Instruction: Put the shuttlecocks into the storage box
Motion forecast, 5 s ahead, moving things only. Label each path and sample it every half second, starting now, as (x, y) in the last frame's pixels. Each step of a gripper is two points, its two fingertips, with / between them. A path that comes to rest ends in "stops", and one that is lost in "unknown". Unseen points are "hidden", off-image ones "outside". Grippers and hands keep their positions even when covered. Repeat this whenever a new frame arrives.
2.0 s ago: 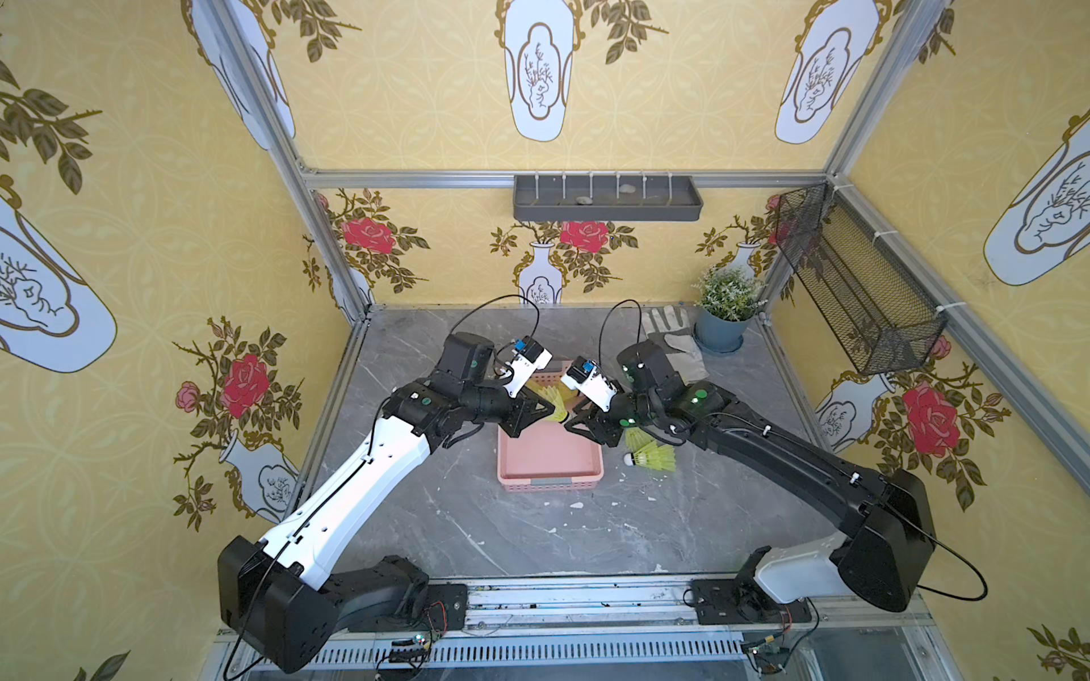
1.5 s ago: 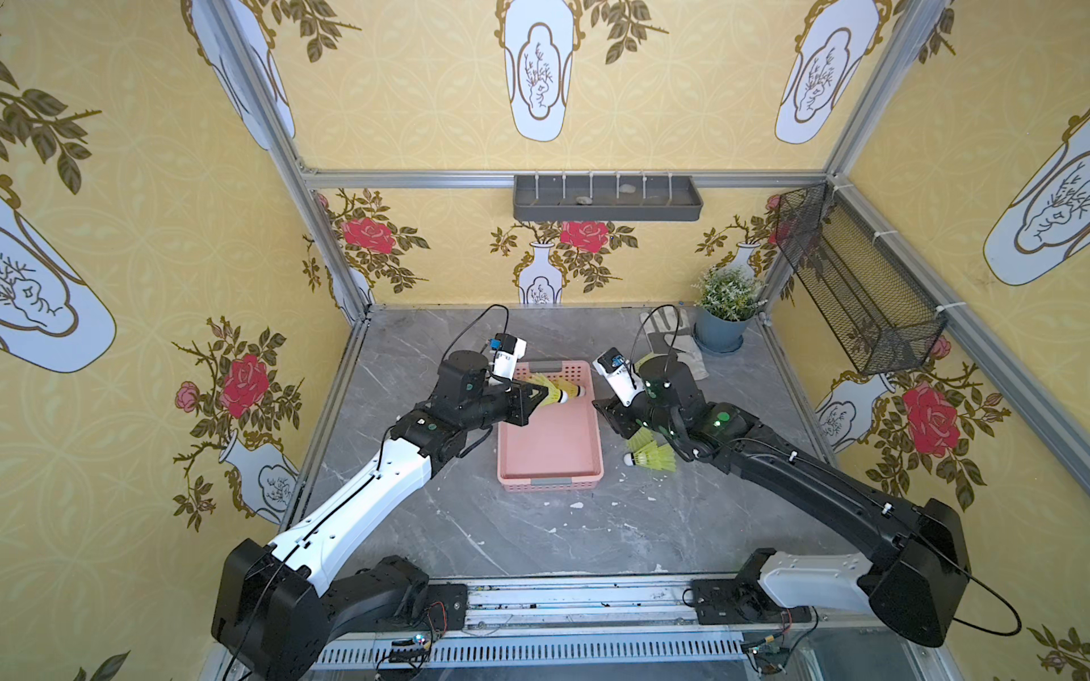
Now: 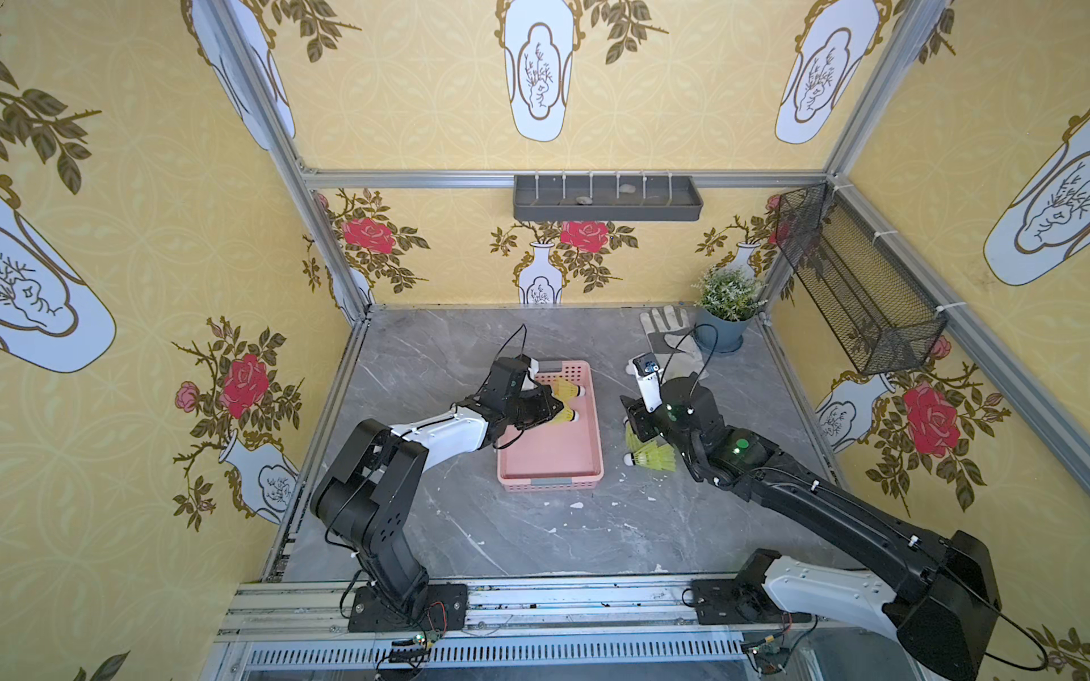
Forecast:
left gripper: (564, 405)/(559, 414) (566, 404)/(561, 412) (568, 402)/(563, 411) (568, 394)/(565, 405) (567, 382)/(568, 397) (548, 366)/(546, 384) (511, 375)/(509, 393) (493, 391)/(490, 410) stops
right gripper: (622, 397)/(627, 414) (623, 396)/(628, 413) (624, 395)/(630, 412) (626, 394)/(631, 412) (627, 393)/(632, 412) (640, 389)/(644, 408) (644, 383)/(645, 401) (650, 376)/(648, 394) (663, 378)/(657, 395) stops

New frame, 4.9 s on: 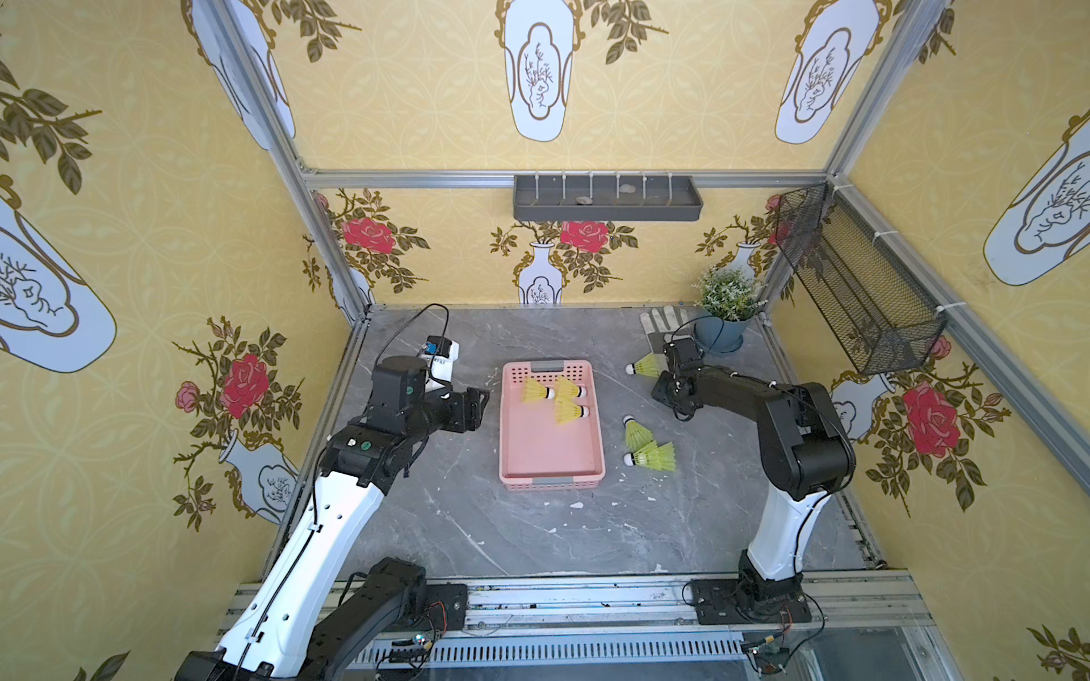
yellow shuttlecock: hidden hidden (645, 373) (610, 369) (567, 393) (560, 405) (560, 407) (559, 408) (545, 402) (542, 407) (540, 414)
left gripper: (489, 393)/(484, 410) (489, 393)/(484, 410) (493, 395)/(488, 410) (516, 400)/(506, 414) (543, 398)/(536, 409) (552, 407)/(547, 414) (551, 406)/(548, 413) (549, 405)/(548, 411) (538, 397)/(536, 403) stops
right gripper: (659, 383)/(652, 397) (656, 392)/(652, 397) (644, 390)/(642, 397) (606, 383)/(608, 390) (571, 407)/(572, 412) (560, 422)/(559, 427) (564, 421)/(560, 430) (569, 419)/(564, 431) (593, 398)/(601, 412) (625, 380)/(630, 398) (642, 378)/(645, 398)

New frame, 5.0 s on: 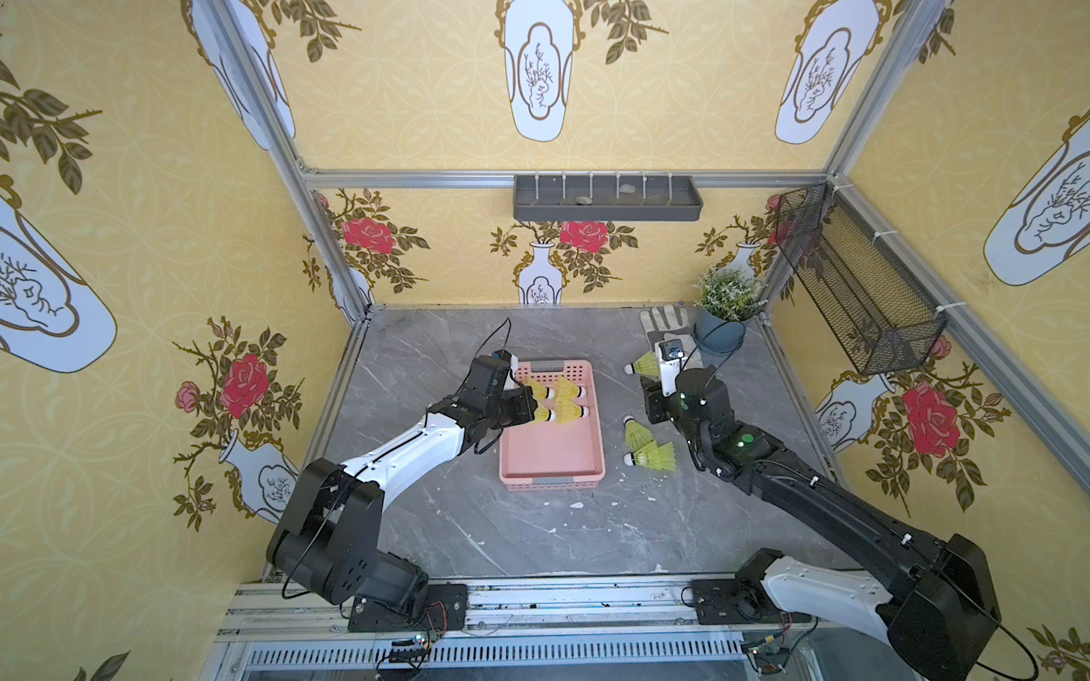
left gripper: (536, 403)/(535, 412) (540, 403)/(538, 414) (543, 403)/(541, 414) (543, 403)/(542, 414) (544, 398)/(542, 411) (546, 392)/(543, 407) (535, 387)/(531, 405) (504, 385)/(501, 403) (487, 400)/(484, 418) stops
right gripper: (642, 378)/(645, 398) (640, 383)/(645, 403) (639, 386)/(643, 406) (637, 386)/(642, 407) (640, 386)/(644, 407) (643, 386)/(646, 407) (642, 380)/(642, 401) (634, 364)/(630, 385) (622, 356)/(616, 371) stops

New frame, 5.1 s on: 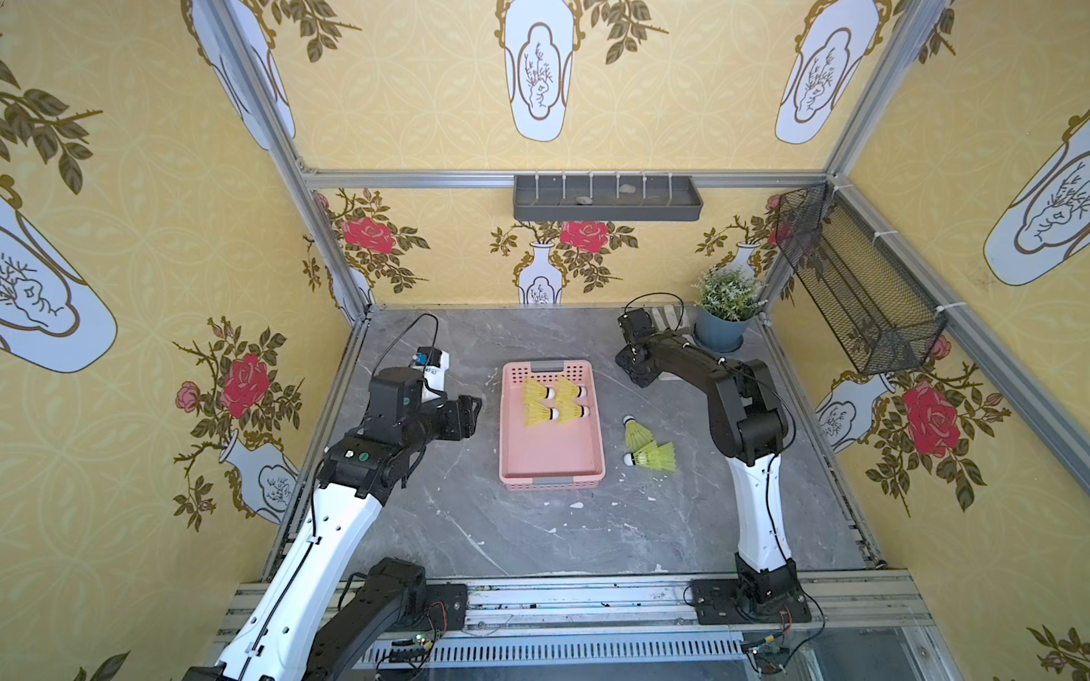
yellow shuttlecock: hidden hidden hidden (610, 367) (581, 371) (562, 384) (556, 391) (555, 396) (554, 402) (556, 412) (563, 430)
left gripper: (482, 400)/(477, 417) (482, 400)/(477, 417) (486, 399)/(481, 416) (509, 394)/(503, 410) (552, 385)/(542, 397) (555, 392)/(547, 402) (554, 391)/(549, 400) (551, 391)/(550, 398) (551, 393)/(548, 401) (552, 400)/(548, 409) (558, 418)/(554, 428)
right gripper: (622, 354)/(617, 363) (616, 365)/(614, 370) (613, 378)/(612, 383) (605, 383)/(606, 389) (581, 390)/(582, 395) (565, 402)/(566, 408) (560, 409)/(559, 414) (569, 403)/(568, 412) (592, 390)/(595, 403) (613, 379)/(619, 397) (622, 379)/(627, 398)

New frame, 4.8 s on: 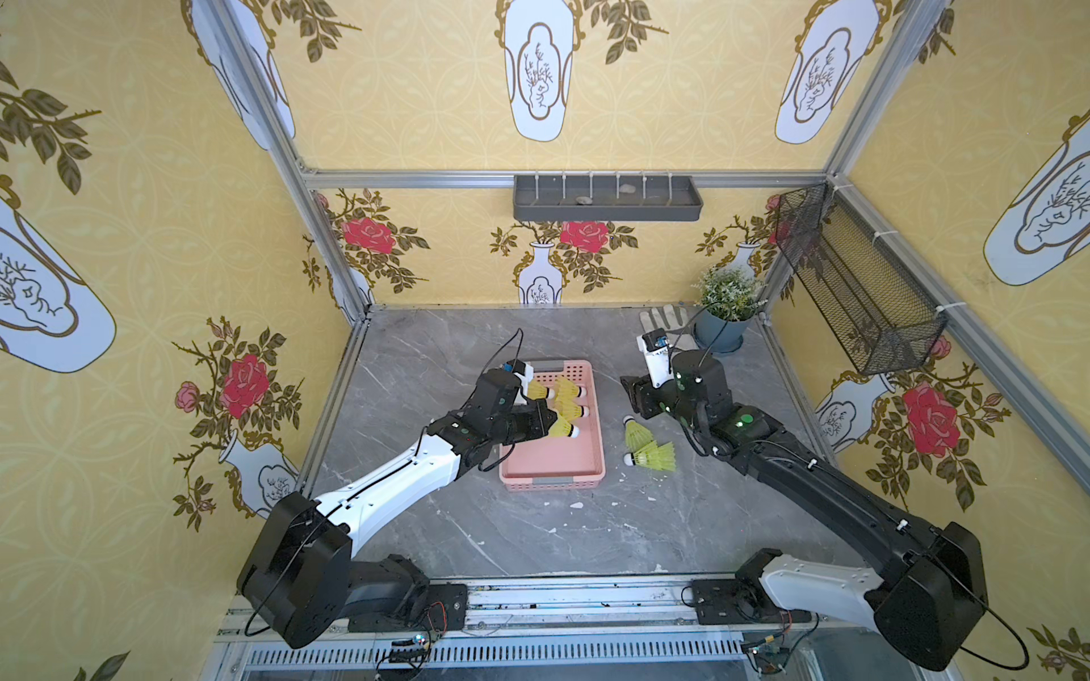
left gripper: (557, 415)/(554, 426) (560, 422)/(556, 432) (563, 425)/(558, 435) (566, 422)/(561, 433) (568, 421)/(563, 431) (571, 420)/(567, 431) (573, 410)/(572, 423) (565, 397)/(565, 414) (528, 383)/(525, 402) (499, 393)/(496, 412) (489, 393)/(484, 410)
right gripper: (622, 378)/(627, 397) (623, 380)/(628, 399) (623, 382)/(629, 401) (624, 383)/(630, 402) (626, 384)/(631, 402) (627, 385)/(632, 404) (628, 386)/(633, 405) (632, 390)/(636, 409) (636, 406)/(640, 425) (642, 426)/(644, 443) (635, 424)/(637, 441)

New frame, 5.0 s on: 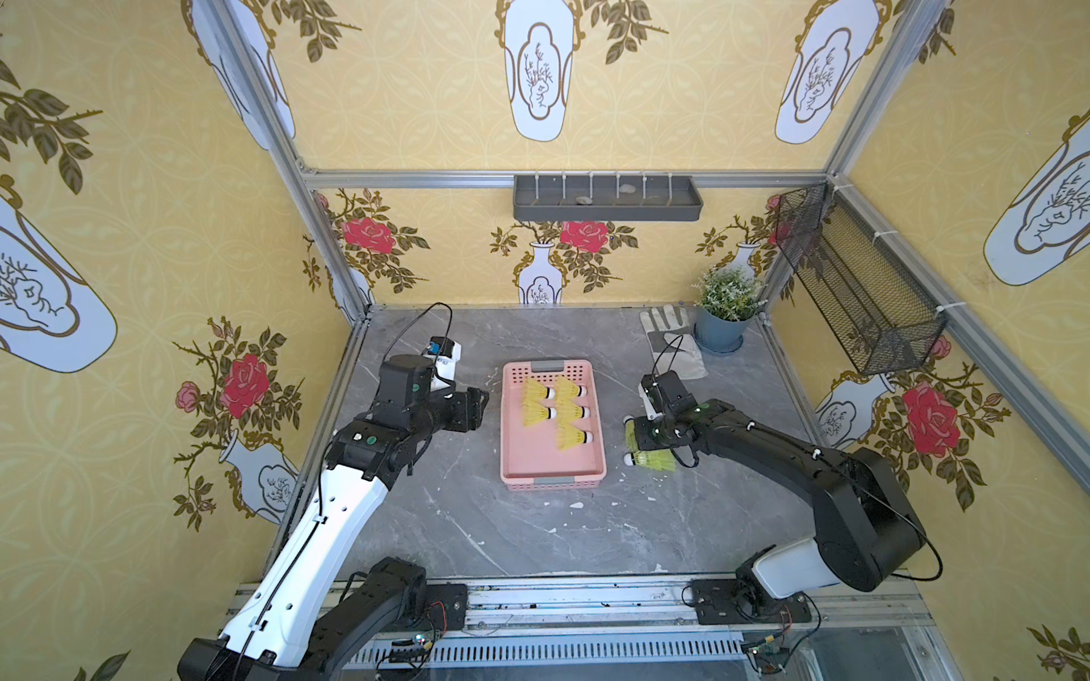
yellow shuttlecock: (637, 432) (631, 410) (632, 404) (630, 395) (627, 383) (623, 375) (623, 375) hidden hidden (611, 366) (589, 372)
left gripper: (489, 393)/(484, 410) (483, 390)/(479, 409) (481, 390)/(477, 409) (480, 390)/(477, 409) (480, 390)/(477, 409) (480, 390)/(477, 409) (480, 390)/(475, 409) (479, 390)/(475, 409) (477, 390)/(474, 409) (484, 391)/(479, 409) (512, 392)/(504, 406)
right gripper: (635, 424)/(637, 441) (625, 403)/(626, 414) (632, 397)/(632, 407) (634, 386)/(634, 395) (636, 364)/(635, 375) (633, 350)/(630, 364) (614, 365)/(610, 378) (608, 372)/(605, 383) (605, 380)/(603, 386) (606, 378)/(605, 383) (586, 384)/(587, 389)

